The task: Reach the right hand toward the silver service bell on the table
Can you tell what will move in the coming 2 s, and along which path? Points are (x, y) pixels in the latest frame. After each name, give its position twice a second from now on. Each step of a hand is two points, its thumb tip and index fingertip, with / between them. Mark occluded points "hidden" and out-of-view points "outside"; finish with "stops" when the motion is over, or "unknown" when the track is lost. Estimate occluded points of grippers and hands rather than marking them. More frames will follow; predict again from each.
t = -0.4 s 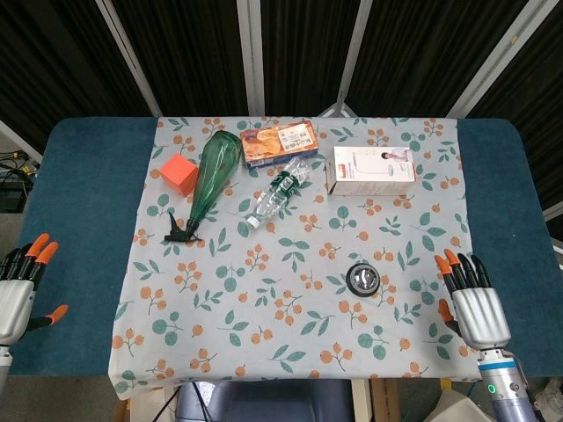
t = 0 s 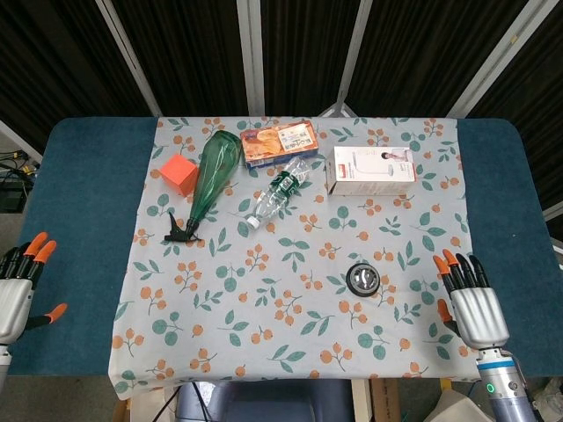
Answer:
right robot hand: (441, 301)/(435, 258) (417, 299)/(408, 258) (385, 300)/(372, 261) (379, 311)/(362, 273) (378, 307)/(363, 271)

